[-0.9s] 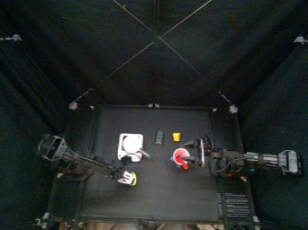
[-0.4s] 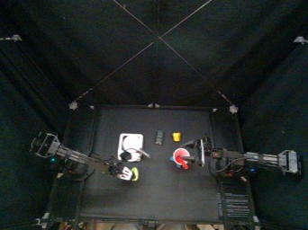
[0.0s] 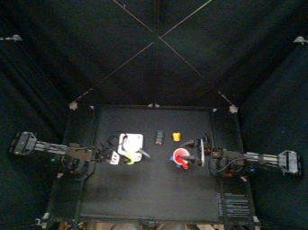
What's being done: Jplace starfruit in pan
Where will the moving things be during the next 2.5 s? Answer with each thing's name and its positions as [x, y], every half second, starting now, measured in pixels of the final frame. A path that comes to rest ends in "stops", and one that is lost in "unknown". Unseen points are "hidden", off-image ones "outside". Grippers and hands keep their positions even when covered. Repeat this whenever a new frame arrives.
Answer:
green starfruit: [130, 158] [118, 139] [126, 141] [131, 143] [133, 144] [134, 144]
robot's left gripper: [125, 159] [116, 142] [123, 143] [127, 145] stops

